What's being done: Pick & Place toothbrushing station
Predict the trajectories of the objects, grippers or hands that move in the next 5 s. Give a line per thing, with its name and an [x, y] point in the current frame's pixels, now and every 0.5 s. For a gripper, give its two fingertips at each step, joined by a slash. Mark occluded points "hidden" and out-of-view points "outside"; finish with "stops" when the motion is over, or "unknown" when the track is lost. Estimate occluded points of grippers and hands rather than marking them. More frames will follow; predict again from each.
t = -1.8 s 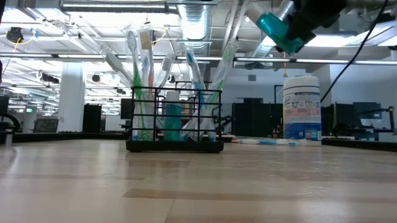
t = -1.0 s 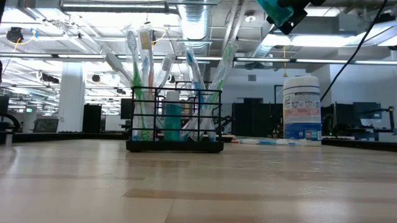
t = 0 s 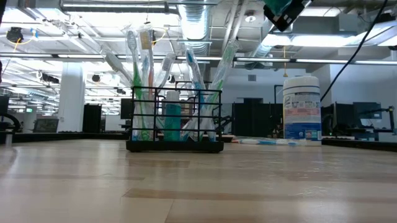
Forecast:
teal mouthwash bottle with white cap: [273, 0] [273, 0] [273, 1] [273, 0] [272, 0] [259, 1] [221, 0] [190, 14] [186, 32] [182, 50] [179, 65]
robot's left gripper: outside outside outside outside outside outside outside [192, 14]/[193, 9] [182, 31]/[182, 26] [181, 48]/[182, 44] [183, 67]/[183, 63]
robot's right gripper: outside/[268, 8] outside/[268, 8] outside/[268, 11] outside/[270, 9] outside/[271, 8] outside/[266, 18] [281, 26]/[268, 44] [283, 22]/[270, 42] [283, 23]/[270, 42] [288, 27]/[275, 46] [289, 29]/[276, 47]

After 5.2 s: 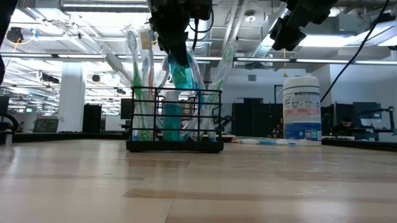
teal mouthwash bottle with white cap: [180, 66] [181, 68] [181, 78] [183, 81] [184, 85] [185, 86] [185, 88] [185, 88] [180, 101] [181, 104] [187, 118]
robot's left gripper: [183, 68]/[184, 65] [184, 68]/[185, 65] [184, 77]/[184, 74] [184, 85]/[185, 82] [188, 85]/[188, 82] [188, 89]/[188, 86] [189, 88]/[190, 85] [189, 87]/[189, 84] [183, 100]/[183, 97] [184, 100]/[184, 96] [186, 99]/[186, 94]

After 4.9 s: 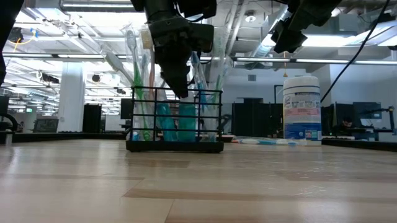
robot's left gripper: [185, 101]/[185, 96] [188, 93]/[188, 87] [188, 75]/[188, 69] [190, 43]/[190, 37] [186, 26]/[187, 22] [183, 25]/[185, 21] [182, 31]/[184, 27] stops
robot's right gripper: [291, 32]/[278, 50] [291, 32]/[278, 50] [292, 33]/[278, 51] [289, 36]/[277, 52] [277, 59]/[272, 67] [265, 82]/[265, 86] [252, 101]/[253, 103] [258, 125]/[259, 125] [263, 132]/[265, 132] [263, 139]/[264, 138] [263, 143]/[263, 143]

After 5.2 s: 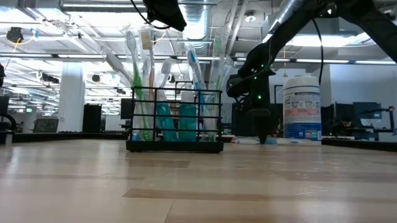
wrapped blue and white toothbrush: [269, 141] [262, 116] [255, 85] [247, 51] [236, 20] hidden hidden hidden hidden hidden hidden
robot's left gripper: [183, 30]/[185, 27] [183, 30]/[185, 27] [186, 27]/[189, 23] [195, 17]/[198, 13] [198, 13]/[201, 9] [208, 1]/outside outside outside outside outside outside
robot's right gripper: [263, 143]/[263, 143] [254, 118]/[254, 118] [246, 82]/[246, 82] [239, 50]/[239, 50] [226, 1]/[226, 1] outside outside outside outside outside outside

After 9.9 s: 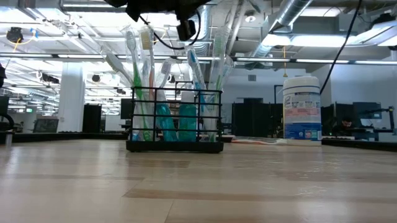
wrapped blue and white toothbrush: [249, 0] [246, 5] [242, 7] [240, 14] [227, 34] [213, 57] [209, 69] [207, 72] [209, 83] [212, 84] [213, 84]
robot's right gripper: outside outside outside outside [222, 3]/[222, 3] [208, 27]/[208, 27] [205, 39]/[205, 40] [205, 41]/[204, 45] [205, 42]/[204, 50] [213, 20]/[212, 29] [237, 28]/[237, 32]

